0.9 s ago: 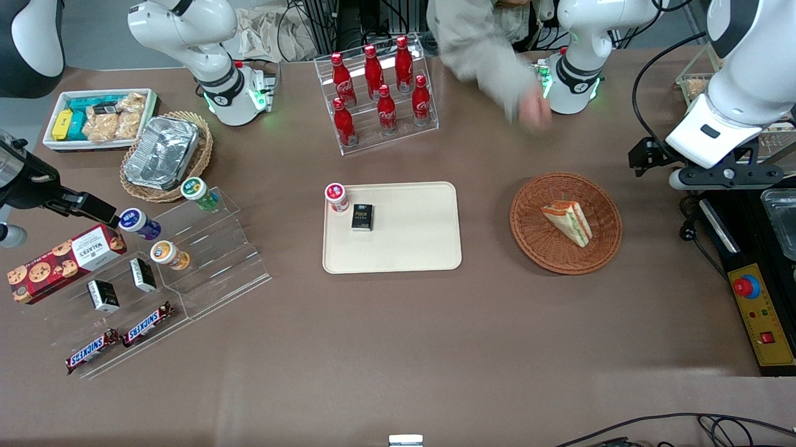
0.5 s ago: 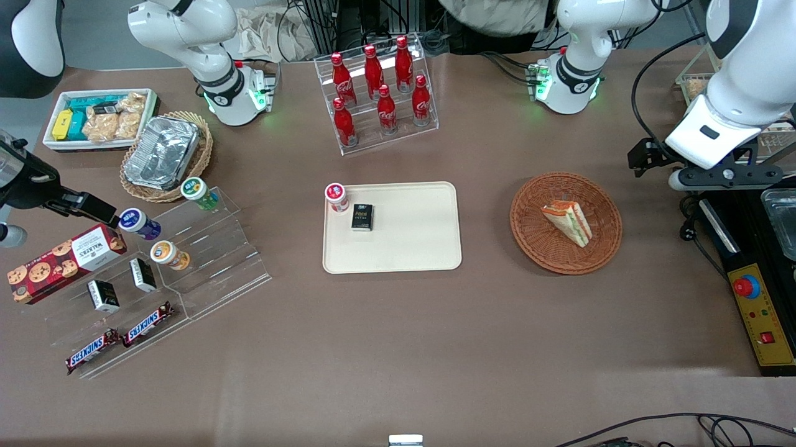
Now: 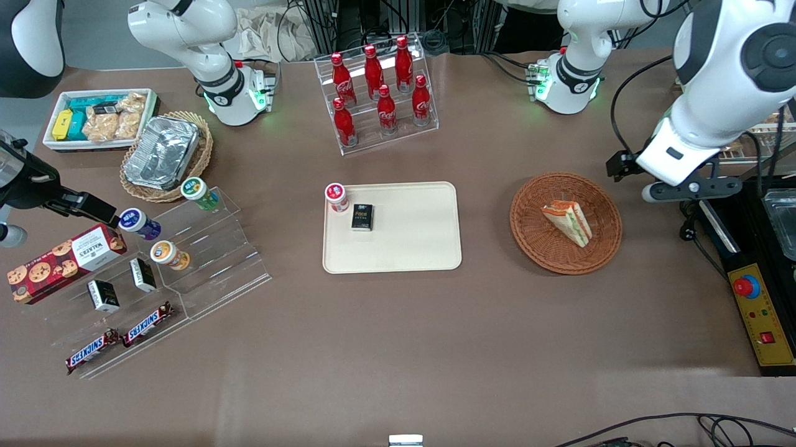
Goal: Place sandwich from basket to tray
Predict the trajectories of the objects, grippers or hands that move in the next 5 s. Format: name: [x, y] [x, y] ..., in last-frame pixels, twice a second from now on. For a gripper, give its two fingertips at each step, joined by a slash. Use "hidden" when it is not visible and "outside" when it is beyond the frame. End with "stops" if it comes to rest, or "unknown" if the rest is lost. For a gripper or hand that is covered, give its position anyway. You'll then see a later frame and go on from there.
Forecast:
wrapped triangular sandwich: [568, 222] [568, 222] [568, 222] [568, 222] [568, 222] [568, 222] [569, 222] [579, 215] [580, 208] [578, 201] [562, 202]
gripper: [617, 178]/[664, 174] [600, 193]/[642, 187] [585, 200]/[622, 188] [577, 210]/[607, 192] [561, 216]/[587, 198] [557, 220]/[583, 202] [565, 224]/[578, 215] [582, 214]/[588, 209] [587, 193]/[592, 190] [586, 191]/[592, 189] [559, 191]/[566, 189]

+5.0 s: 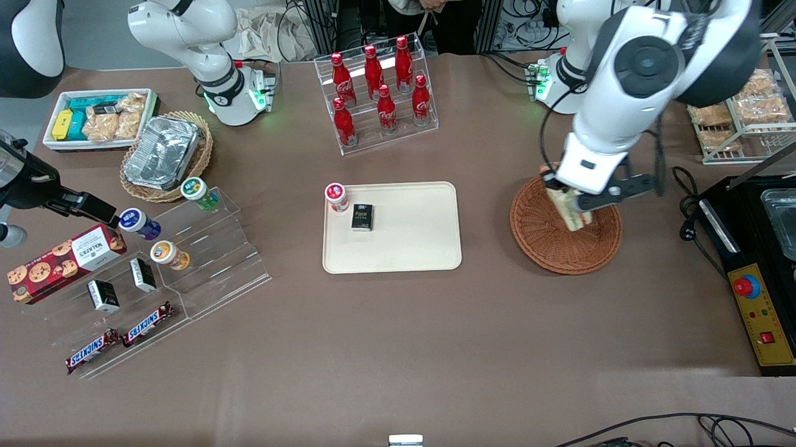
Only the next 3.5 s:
wrapped triangular sandwich: [567, 201] [505, 212] [461, 219] [451, 223] [443, 224] stops
gripper: [564, 190]/[570, 188] [500, 200]/[506, 199] [453, 208]/[458, 208] [442, 217]/[447, 217] [437, 216]/[443, 216] [427, 216]/[456, 217] [488, 227]/[528, 223] [563, 208]/[610, 207]

